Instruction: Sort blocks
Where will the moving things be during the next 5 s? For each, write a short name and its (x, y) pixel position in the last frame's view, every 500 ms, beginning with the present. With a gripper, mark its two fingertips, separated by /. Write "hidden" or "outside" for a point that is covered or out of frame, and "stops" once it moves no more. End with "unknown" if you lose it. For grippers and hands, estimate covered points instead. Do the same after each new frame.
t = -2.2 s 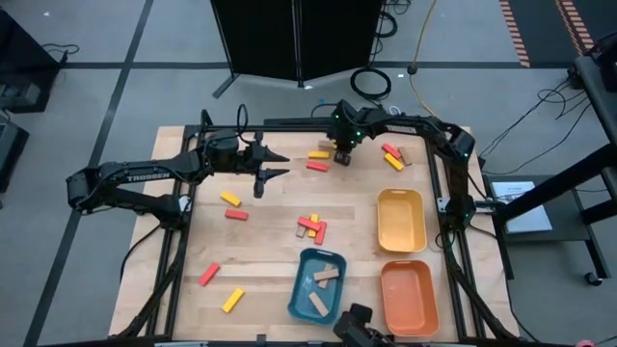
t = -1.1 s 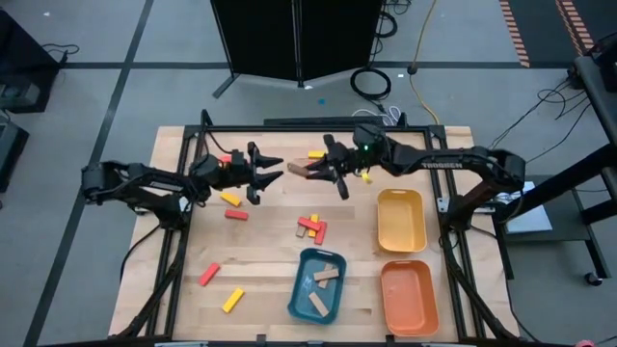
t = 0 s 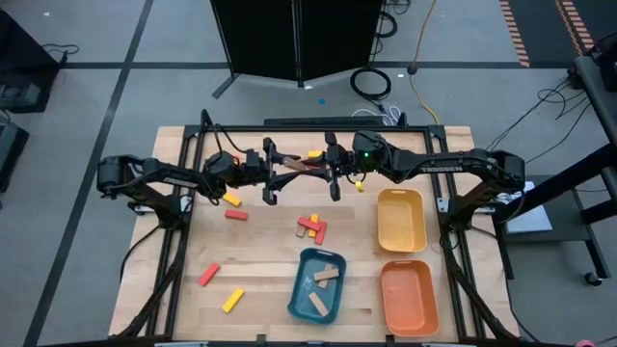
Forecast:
plain wooden block: (294, 164) (295, 165) (296, 196) (297, 227) hidden hidden hidden hidden hidden (308, 302) (308, 302)
robot's left gripper: (300, 159)/(301, 172) (301, 163)/(301, 169) (295, 174)/(296, 180) (304, 226)/(305, 232) (328, 270)/(330, 277) (321, 286)/(324, 291) (315, 282)/(323, 298) (320, 267)/(327, 285) (342, 240)/(348, 259) (345, 215)/(353, 234) (348, 194)/(353, 212)
robot's right gripper: (302, 168)/(302, 168) (302, 171)/(302, 166) (322, 170)/(322, 161) (333, 210)/(331, 202) (351, 255)/(347, 247) (373, 275)/(369, 266) (381, 285)/(376, 275) (375, 269)/(371, 260) (391, 165)/(395, 158) (401, 153)/(405, 147) (401, 152)/(406, 148)

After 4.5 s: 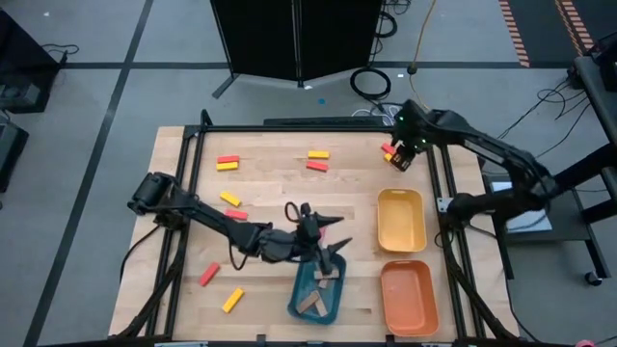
plain wooden block: hidden hidden (405, 155) (405, 155) hidden hidden (374, 139) (344, 151) (329, 160) (325, 159) (321, 159)
robot's left gripper: (345, 215)/(353, 234) (348, 194)/(353, 212) (329, 176)/(332, 195) (298, 149)/(302, 168) (298, 147)/(300, 167) (299, 151)/(301, 171) (314, 156)/(313, 174) (321, 153)/(321, 168) (322, 154)/(322, 170) (324, 162)/(321, 178) (323, 154)/(323, 169)
robot's right gripper: (401, 153)/(405, 147) (401, 152)/(406, 148) (400, 155)/(405, 151) (402, 161)/(407, 158) (400, 163)/(404, 159) (403, 157)/(404, 156) (387, 143)/(388, 142) (339, 160)/(339, 159) (327, 172)/(327, 170) (323, 171)/(323, 170) (322, 164)/(323, 163)

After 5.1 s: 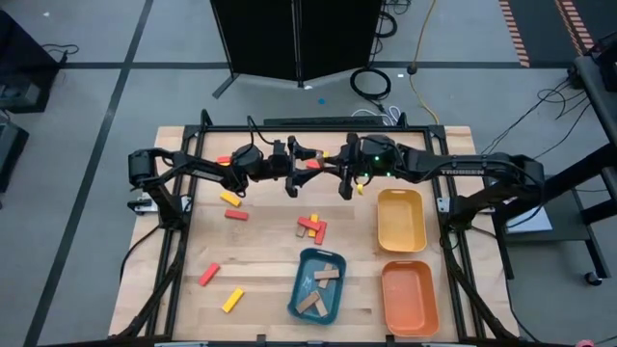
plain wooden block: (320, 159) (318, 162) (316, 166) (314, 171) (311, 181) (309, 210) (311, 240) hidden hidden hidden (314, 281)
robot's left gripper: (323, 154)/(323, 169) (323, 158)/(324, 170) (324, 162)/(323, 168) (322, 163)/(322, 168) (315, 173)/(316, 179) (313, 207)/(315, 212) (315, 234)/(318, 239) (329, 268)/(331, 273) (321, 278)/(324, 285) (320, 272)/(326, 285) (296, 249)/(303, 263)
robot's right gripper: (321, 166)/(321, 165) (319, 171)/(319, 170) (319, 172)/(319, 170) (327, 173)/(328, 165) (340, 180)/(340, 171) (345, 211)/(345, 201) (353, 242)/(352, 233) (354, 246)/(352, 237) stops

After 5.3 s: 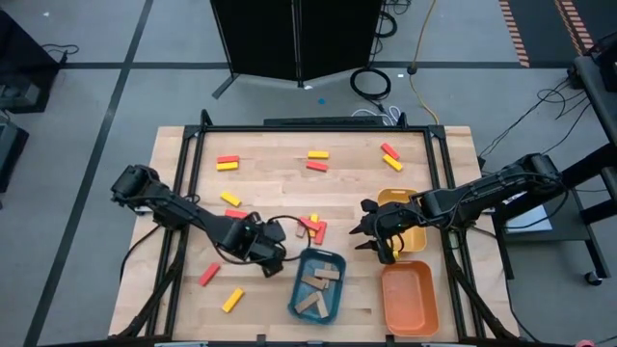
red block: (236, 214) hidden hidden hidden hidden hidden hidden hidden (323, 243) (335, 233) (338, 229)
robot's left gripper: (272, 235)/(278, 250) (247, 224)/(253, 239) (235, 208)/(238, 223) (240, 206)/(239, 220) (239, 208)/(236, 222) (237, 209)/(236, 221) (245, 212)/(245, 216) (297, 224)/(296, 229) (328, 244)/(327, 250) (339, 227)/(341, 234) (341, 226)/(343, 233)
robot's right gripper: (354, 247)/(352, 238) (354, 247)/(351, 238) (356, 244)/(355, 234) (356, 240)/(355, 231) (355, 239)/(355, 230) (355, 236)/(354, 226) (354, 236)/(354, 226) (354, 236)/(354, 227) (359, 241)/(358, 231) (354, 247)/(353, 237) (347, 242)/(345, 227)

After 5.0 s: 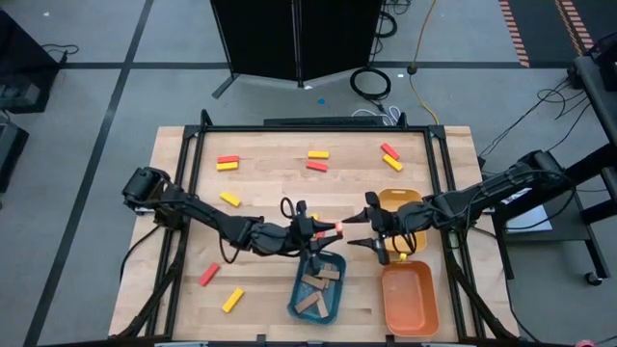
red block: (338, 229) (342, 225) (344, 220) (345, 216) (346, 211) (347, 214) (348, 220) (353, 228) (363, 241) (392, 282) hidden
robot's left gripper: (341, 226)/(343, 233) (345, 221)/(346, 227) (346, 215)/(347, 222) (346, 214)/(348, 224) (329, 211)/(332, 229) (313, 200)/(321, 215) (314, 185)/(324, 197) (320, 202)/(329, 215) (331, 200)/(340, 216) (293, 186)/(299, 202) (290, 193)/(294, 210)
robot's right gripper: (347, 242)/(345, 227) (343, 238)/(341, 216) (342, 230)/(341, 220) (340, 224)/(340, 223) (342, 217)/(342, 215) (346, 222)/(346, 220) (348, 229)/(348, 228) (351, 238)/(351, 236) (361, 245)/(361, 243) (405, 281)/(406, 280) (411, 300)/(415, 298)

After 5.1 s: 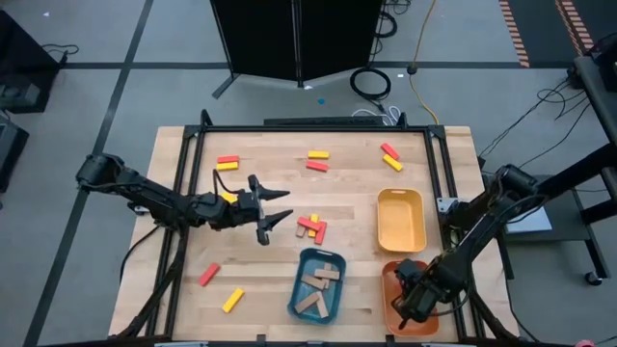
robot's left gripper: (290, 194)/(294, 211) (293, 197)/(296, 214) (306, 201)/(305, 217) (307, 203)/(304, 219) (306, 206)/(303, 222) (306, 206)/(301, 221) (307, 205)/(302, 221) (310, 201)/(304, 217) (304, 169)/(300, 184) stops
robot's right gripper: (411, 301)/(415, 297) (405, 280)/(413, 274) (395, 180)/(403, 176) (378, 150)/(385, 146) (382, 151)/(389, 147) (385, 150)/(391, 146) (387, 150)/(393, 146) (386, 149)/(393, 147) (381, 150)/(388, 149) (382, 157)/(389, 155) (382, 151)/(389, 149)

